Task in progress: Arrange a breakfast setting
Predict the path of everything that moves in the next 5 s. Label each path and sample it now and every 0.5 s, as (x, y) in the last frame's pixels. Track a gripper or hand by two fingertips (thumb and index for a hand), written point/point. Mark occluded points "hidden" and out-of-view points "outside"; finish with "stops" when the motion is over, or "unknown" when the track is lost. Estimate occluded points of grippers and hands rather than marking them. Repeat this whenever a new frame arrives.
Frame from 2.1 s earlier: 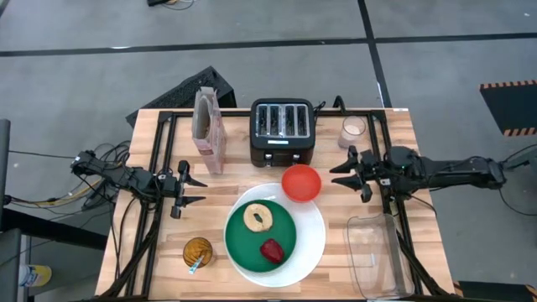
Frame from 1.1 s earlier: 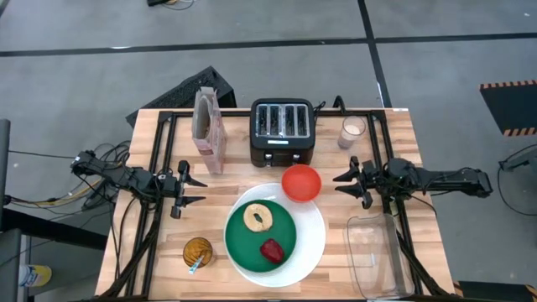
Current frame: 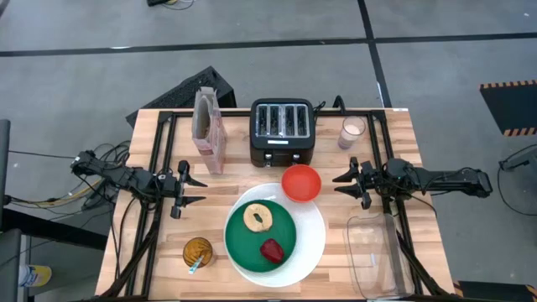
passerby's hand: outside outside outside outside outside (498, 67)/(485, 75) (472, 54)/(464, 63) (429, 32)/(428, 44) outside outside outside
robot's left gripper: (208, 187)/(206, 197) (208, 187)/(206, 197) (208, 185)/(206, 195) (205, 199)/(201, 209) (198, 186)/(195, 198) (193, 203)/(186, 214) (182, 241)/(172, 251) (189, 249)/(182, 260) (190, 257)/(183, 269) (193, 267)/(187, 278) (200, 265)/(195, 277)

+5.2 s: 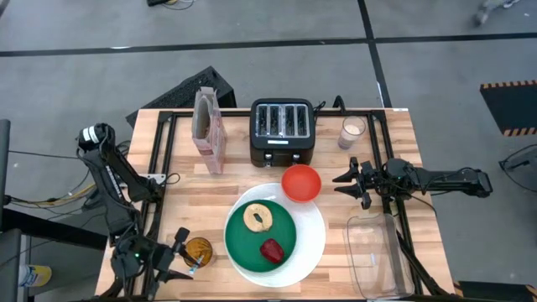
spoon with blue handle: (199, 262) (199, 262) (199, 262) (200, 261) (198, 258) (197, 255) (196, 252) (192, 239) (188, 226) (203, 213) (223, 200)
robot's left gripper: (200, 265)/(194, 277) (201, 266)/(197, 274) (201, 265)/(197, 273) (202, 263)/(198, 270) (201, 264)/(200, 266) (200, 262)/(200, 264) (191, 249)/(190, 251) (176, 232)/(175, 234) (172, 213)/(171, 215) (196, 166)/(196, 168) (210, 157)/(210, 159)

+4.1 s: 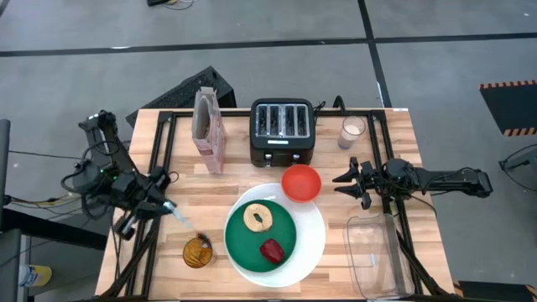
spoon with blue handle: (187, 223) (207, 210) (226, 197) (241, 191) (247, 194) (253, 197) (255, 199) (253, 206) (251, 211) stops
robot's left gripper: (176, 207)/(175, 209) (198, 161)/(198, 162) (214, 159)/(214, 160) (235, 168)/(235, 169) (245, 173)/(245, 174) (246, 171)/(246, 172) (247, 172)/(246, 172) (247, 178)/(246, 179) (247, 183)/(247, 184) stops
robot's right gripper: (334, 190)/(332, 182) (334, 190)/(332, 182) (335, 187)/(333, 180) (339, 173)/(335, 171) (341, 167)/(336, 169) (339, 166)/(335, 166) (310, 178)/(308, 175) (275, 186)/(275, 183) (249, 193)/(250, 189) (244, 199)/(246, 195) (245, 197)/(245, 196)

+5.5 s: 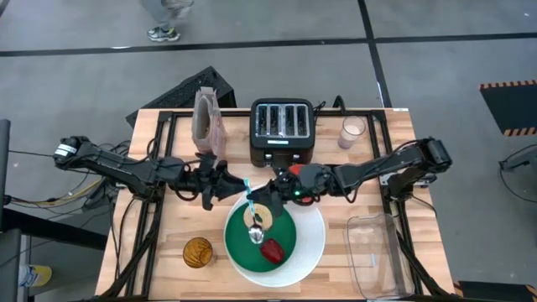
spoon with blue handle: (253, 212) (285, 196) (317, 179) (340, 174) (328, 199) (316, 216) (308, 229) (304, 241) (303, 248) stops
robot's right gripper: (249, 196)/(249, 195) (275, 183)/(275, 182) (316, 162)/(316, 161) (341, 159)/(341, 158) (330, 181)/(330, 180) (318, 197)/(318, 197) (308, 213)/(309, 213) (304, 224)/(304, 224) (304, 230)/(304, 230) stops

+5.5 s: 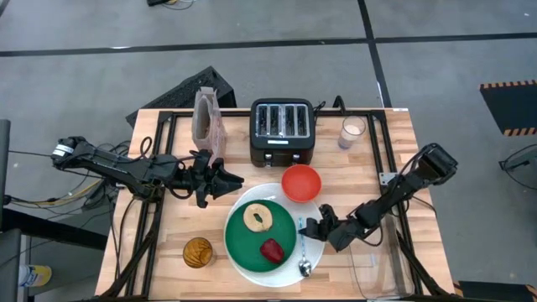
red bowl: (301, 183) (301, 183) (301, 183) (301, 183) (301, 183) (303, 183) (304, 183) (305, 186) (305, 192) (305, 197) (304, 200)
robot's right gripper: (299, 232)/(303, 234) (292, 209)/(294, 208) (303, 205)/(305, 200) (308, 206)/(309, 201) (306, 203)/(308, 197) (305, 205)/(307, 199) (304, 206)/(305, 201) (304, 203)/(305, 199) (303, 206)/(304, 205) (302, 214)/(302, 214) (294, 223)/(294, 222)

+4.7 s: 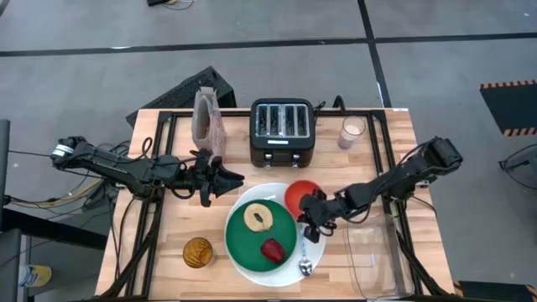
robot's left gripper: (244, 177)/(243, 182) (244, 178)/(243, 182) (244, 178)/(243, 182) (244, 178)/(243, 183) (244, 177)/(243, 182) (243, 178)/(242, 184) (223, 165)/(221, 171) (213, 161)/(212, 167) (215, 163)/(214, 169) (215, 172)/(215, 178) (211, 188)/(210, 194)
robot's right gripper: (299, 221)/(299, 220) (294, 222)/(295, 221) (295, 226)/(295, 224) (292, 228)/(294, 223) (292, 220)/(293, 215) (308, 195)/(308, 189) (336, 180)/(334, 174) (342, 185)/(339, 179) (340, 189)/(337, 183) (335, 191)/(334, 187) (335, 193)/(333, 189)

